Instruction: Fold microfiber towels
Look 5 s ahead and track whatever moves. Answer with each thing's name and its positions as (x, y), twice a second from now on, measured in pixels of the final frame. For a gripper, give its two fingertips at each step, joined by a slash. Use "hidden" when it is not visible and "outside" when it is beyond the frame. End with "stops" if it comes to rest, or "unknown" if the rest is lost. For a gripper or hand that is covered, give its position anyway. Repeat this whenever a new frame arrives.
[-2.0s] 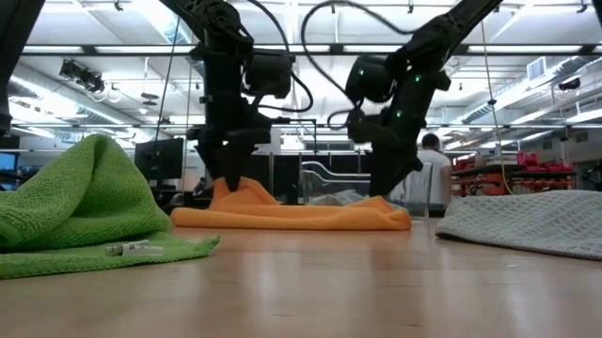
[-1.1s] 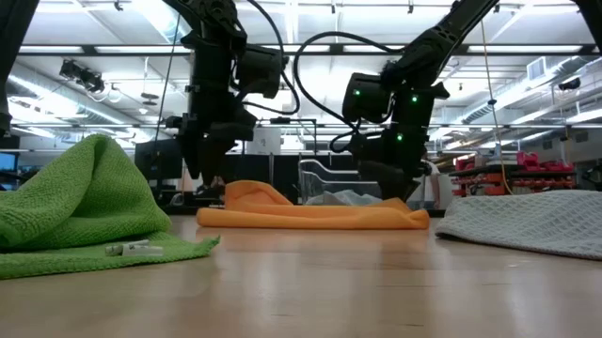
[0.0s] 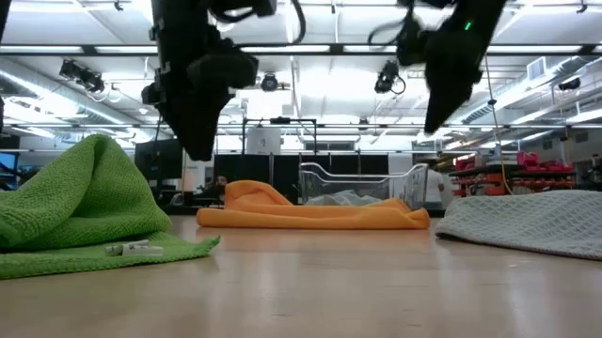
robot's left gripper: (195, 160)/(204, 160) (229, 150)/(237, 149) (293, 72)/(302, 65) (316, 49)/(325, 40) (331, 38)/(336, 31) (325, 43)/(330, 36) (316, 21)/(319, 9) (349, 89)/(354, 79) (353, 92)/(359, 81) (350, 107)/(355, 96) (302, 173)/(308, 165)
robot's right gripper: (428, 133)/(428, 134) (445, 68)/(445, 69) (452, 59)/(451, 60) (459, 65)/(459, 66) (452, 54)/(452, 55) outside (455, 0)/(455, 3) (467, 68)/(467, 70) (459, 63)/(459, 65) (437, 130)/(445, 143) (423, 185)/(445, 203)

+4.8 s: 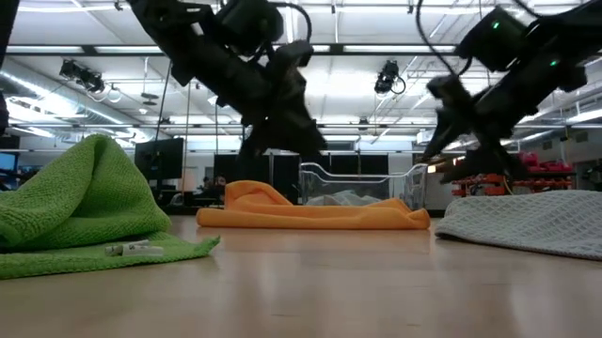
robot's left gripper: (319, 156)/(325, 147) (281, 190)/(288, 184) (273, 195)/(280, 189) (273, 195)/(280, 189) (265, 199)/(271, 193) (261, 200)/(267, 194) (227, 215)/(234, 213) (211, 227)/(218, 226) (231, 215)/(238, 213) (244, 204)/(252, 202) (213, 226)/(220, 225)
robot's right gripper: (421, 164)/(440, 184) (407, 200)/(427, 217) (384, 193)/(402, 212) (389, 185)/(406, 202) (378, 185)/(384, 191) (384, 210)/(384, 211) (389, 208)/(389, 208) (391, 212)/(391, 212) (399, 215)/(399, 215) (405, 219)/(405, 219) (392, 175)/(392, 175)

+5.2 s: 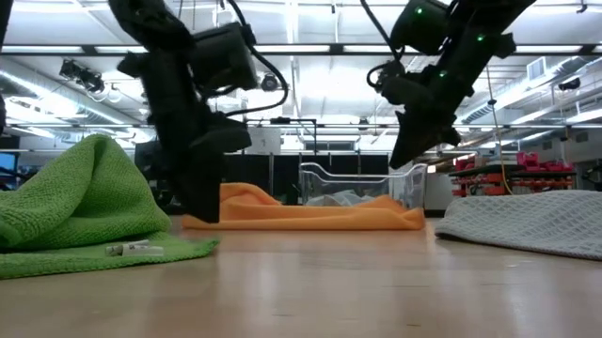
orange microfiber towel: (297, 214) (281, 216) (277, 216) stops
robot's left gripper: (195, 235)/(202, 235) (149, 224)/(155, 224) (264, 162)/(273, 156) (254, 214)/(263, 209) (239, 227)/(248, 223) (220, 242)/(229, 240) (218, 245)/(226, 242) (227, 242)/(236, 239) (261, 209)/(270, 205) (274, 199)/(283, 194) (281, 180)/(290, 174)
robot's right gripper: (394, 168)/(394, 168) (408, 168)/(408, 168) (385, 182)/(385, 182) (351, 197)/(351, 197) (352, 224)/(352, 224) (356, 222)/(356, 222) (364, 221)/(364, 221) (345, 187)/(345, 187) (372, 158)/(375, 161) (399, 186)/(416, 201) (381, 204)/(402, 222)

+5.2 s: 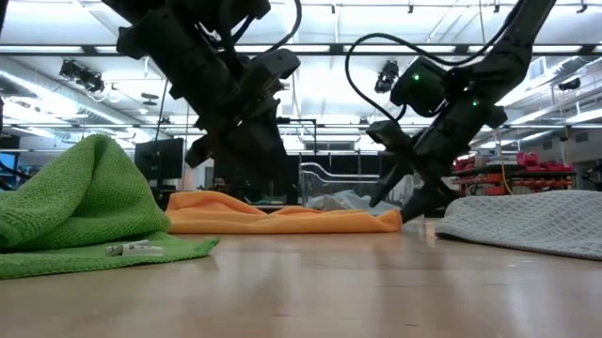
orange microfiber towel: (276, 218) (276, 218) (276, 217) (284, 214) (296, 209) (300, 205) (277, 205) (248, 204) (233, 201) stops
robot's left gripper: (279, 180)/(288, 174) (280, 172)/(289, 165) (282, 159)/(290, 152) (282, 161)/(290, 155) (268, 176)/(276, 170) (271, 180)/(279, 175) (253, 170)/(260, 165) (204, 128)/(211, 124) (148, 138)/(155, 136) (128, 181)/(137, 179) (137, 209)/(148, 205)
robot's right gripper: (372, 210)/(393, 229) (363, 211)/(384, 231) (338, 213)/(360, 235) (347, 223)/(352, 227) (367, 215)/(368, 215) (367, 174)/(367, 175) (316, 174)/(316, 174) (252, 174)/(252, 174) (228, 163)/(228, 163) (223, 161)/(223, 161) (223, 160)/(223, 160)

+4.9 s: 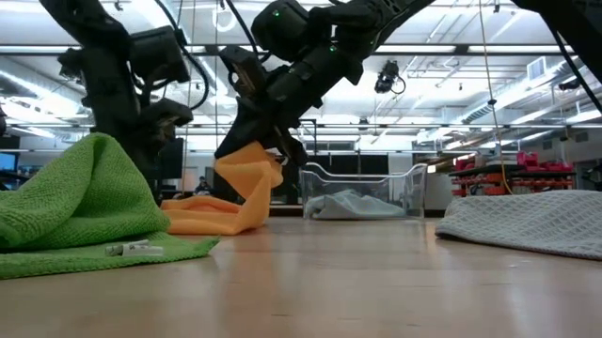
orange microfiber towel: (229, 200) (246, 207) (252, 209) (249, 208) (248, 207) (247, 207) (249, 209) (251, 210) (251, 209) (251, 209) (244, 207)
robot's left gripper: (139, 201)/(149, 196) (171, 232)/(181, 227) (198, 223)/(207, 217) (205, 217)/(215, 210) (212, 214)/(221, 208) (214, 212)/(222, 206) (212, 212)/(221, 205) (208, 214)/(218, 207) stops
robot's right gripper: (220, 157)/(220, 157) (243, 177)/(243, 177) (250, 185)/(250, 185) (241, 179)/(241, 179) (232, 174)/(238, 180) (230, 169)/(243, 184) (233, 174)/(246, 183) (228, 154)/(239, 162) (289, 170)/(293, 172) (292, 191)/(292, 192) (265, 187)/(265, 187)

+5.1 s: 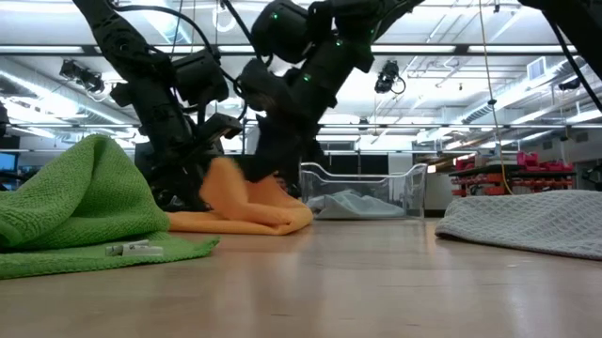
robot's left gripper: (206, 215)/(214, 209) (211, 196)/(220, 189) (213, 152)/(220, 143) (221, 143)/(228, 133) (229, 162)/(236, 154) (243, 188)/(252, 179) (255, 179)/(263, 169) (252, 180)/(259, 172) (250, 182)/(256, 174) (247, 185)/(254, 176) (240, 191)/(246, 183)
robot's right gripper: (253, 179)/(253, 179) (263, 185)/(263, 185) (268, 187)/(268, 187) (249, 180)/(249, 180) (278, 149)/(279, 149) (335, 87)/(335, 88) (416, 96)/(416, 97) (460, 132)/(461, 134) (401, 165)/(406, 171) (373, 179)/(386, 198) (345, 191)/(360, 211)

